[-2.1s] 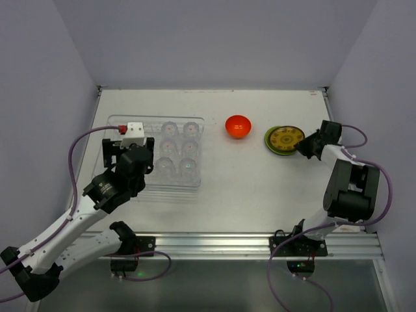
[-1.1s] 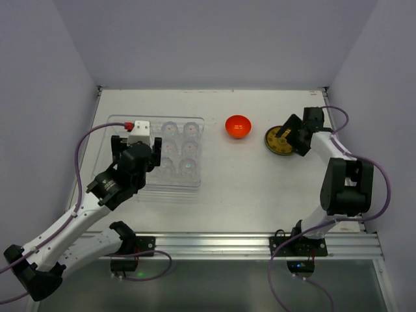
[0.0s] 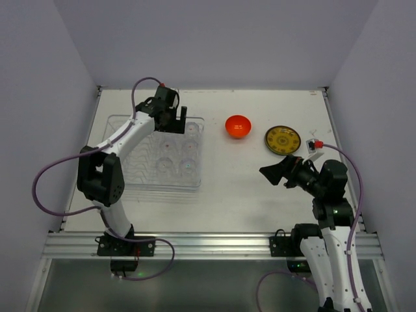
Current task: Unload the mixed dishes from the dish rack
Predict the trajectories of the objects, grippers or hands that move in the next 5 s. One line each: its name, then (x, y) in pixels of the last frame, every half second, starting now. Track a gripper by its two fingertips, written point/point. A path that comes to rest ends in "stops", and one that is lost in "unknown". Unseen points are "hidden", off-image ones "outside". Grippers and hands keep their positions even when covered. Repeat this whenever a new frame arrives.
clear drinking glass: (170, 131) (170, 131) (169, 130) (171, 125) (179, 115) (202, 130) (229, 152) (232, 154) (235, 156) (239, 157) (240, 158)
robot's left gripper: (160, 129)/(181, 131) (159, 130)/(178, 132) (162, 132)/(178, 133) (159, 124)/(175, 125) (158, 111)/(175, 109) (209, 153)/(215, 150) (224, 157)/(225, 152) (208, 145)/(218, 141) (139, 137)/(164, 132) (124, 149)/(151, 145) (132, 148)/(159, 147)
robot's right gripper: (261, 169)/(275, 169) (259, 172)/(272, 172) (258, 172)/(271, 173) (258, 172)/(271, 173) (259, 166)/(270, 168) (236, 159)/(242, 152) (231, 165)/(232, 160) (235, 163)/(235, 163) (234, 155)/(235, 155) (231, 162)/(231, 162) (228, 159)/(242, 153)

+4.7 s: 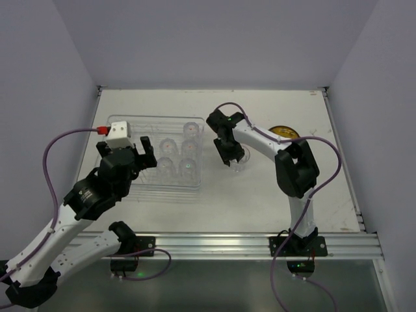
clear drinking glass: (169, 149) (169, 149) (169, 149) (169, 149) (168, 142) (174, 135) (189, 142) (198, 152) (207, 162) (235, 157) (268, 153)
robot's left gripper: (125, 150)/(152, 147) (133, 140)/(158, 139) (154, 144)/(176, 147) (158, 146)/(179, 149) (160, 146)/(176, 148) (156, 121)/(173, 122) (183, 143)/(188, 146) (200, 162)/(200, 163) (207, 165)/(207, 165) (187, 150)/(199, 152) (142, 149)/(167, 151)
robot's right gripper: (230, 165)/(237, 161) (235, 145)/(259, 139) (245, 170)/(267, 166) (242, 171)/(264, 166) (243, 172)/(264, 166) (238, 174)/(256, 167) (227, 183)/(231, 167) (220, 183)/(216, 170) (213, 176)/(212, 174) (228, 169)/(228, 169) (271, 153)/(271, 153)

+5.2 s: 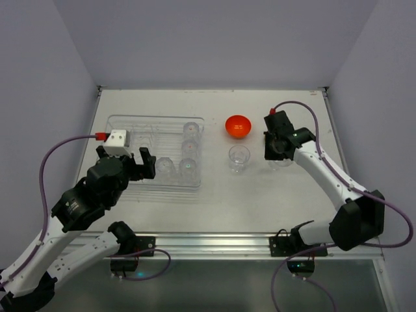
clear drinking glass: (280, 157) (273, 160) stops
clear drinking glass: (166, 168) (166, 168) (166, 168) (166, 168) (166, 168) (166, 168) (162, 166) (170, 156) (198, 154) (220, 168) (230, 163)
robot's left gripper: (129, 156)/(155, 157) (127, 159)/(153, 160) (136, 157)/(162, 159) (150, 162)/(175, 164) (154, 160)/(173, 162) (156, 162)/(176, 164) (157, 166)/(173, 168) (149, 148)/(167, 149) (190, 154)/(196, 155) (216, 170)/(217, 171) (212, 165)/(216, 166)
robot's right gripper: (270, 157)/(271, 157) (263, 159)/(264, 159) (255, 158)/(268, 158) (270, 133)/(294, 137) (267, 149)/(288, 150) (264, 153)/(285, 153) (262, 160)/(282, 158) (257, 166)/(274, 162) (239, 179)/(241, 169) (227, 180)/(226, 174) (232, 173)/(232, 173)

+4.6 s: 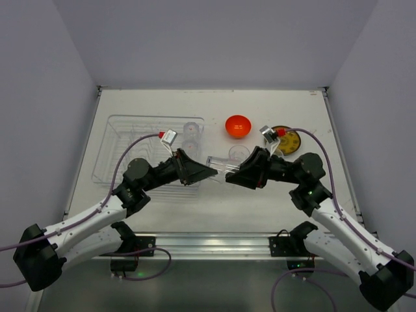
clear drinking glass: (223, 170) (231, 162) (293, 154) (307, 161) (305, 167) (303, 167) (303, 167) hidden (303, 167) stops
robot's left gripper: (216, 170)/(217, 171) (206, 159)/(214, 160) (145, 143)/(165, 145) (138, 155)/(162, 158) (140, 159)/(164, 163) (143, 159)/(168, 163) (165, 145)/(189, 148) (177, 124)/(200, 126) (181, 127)/(202, 130) (182, 129)/(200, 131) (181, 130)/(196, 129)
robot's right gripper: (227, 179)/(226, 176) (235, 170)/(235, 170) (287, 150)/(287, 150) (301, 157)/(301, 158) (296, 162)/(296, 163) (289, 159)/(298, 162) (290, 135)/(311, 143) (268, 162)/(283, 163) (267, 166)/(282, 164) stops

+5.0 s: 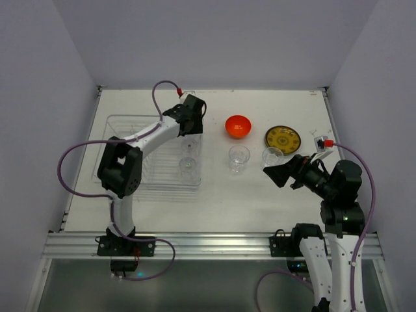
clear drinking glass: (190, 130) (186, 126) hidden (207, 132) (241, 161) (248, 163) (264, 157) (286, 174) (293, 181) (303, 186) (306, 193)
robot's left gripper: (180, 130)/(196, 129) (172, 126)/(187, 124) (169, 115)/(185, 111) (205, 127)/(216, 129) (235, 159)/(236, 159) (234, 160)/(235, 159) (201, 150)/(215, 150) (164, 150)/(187, 153) (148, 160)/(173, 164) (134, 165)/(159, 165) (134, 166)/(159, 166)
robot's right gripper: (266, 168)/(280, 166) (266, 168)/(280, 166) (265, 168)/(280, 166) (256, 176)/(261, 169) (250, 182)/(250, 168) (247, 172)/(247, 172) (263, 162)/(263, 162) (277, 178)/(277, 178) (279, 181)/(279, 181) (296, 184)/(296, 184) (297, 188)/(297, 188)

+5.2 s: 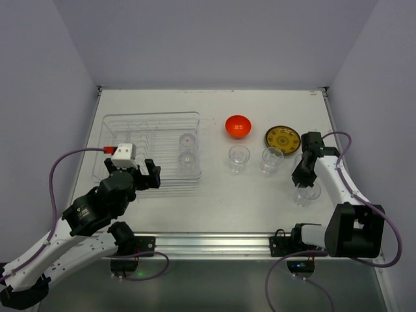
clear drinking glass: (187, 143) (187, 143) (187, 143) (187, 143) (187, 143) (187, 143) (187, 143) hidden (196, 125) (209, 138) (223, 151)
robot's left gripper: (134, 166)/(159, 167) (135, 167)/(161, 168) (148, 163)/(173, 165) (167, 131)/(191, 131) (174, 134)/(195, 135) (177, 140)/(196, 141) (179, 141)/(194, 141) (172, 130)/(189, 129) (180, 118)/(194, 117) (215, 146)/(220, 149) (218, 149)/(223, 152)
robot's right gripper: (297, 185)/(298, 186) (293, 180)/(304, 187) (296, 156)/(316, 168) (281, 150)/(301, 158) (270, 159)/(287, 163) (269, 161)/(287, 165) (268, 164)/(285, 167) (262, 167)/(277, 168) (248, 163)/(252, 165) (237, 169)/(232, 161) (232, 168)/(231, 166)

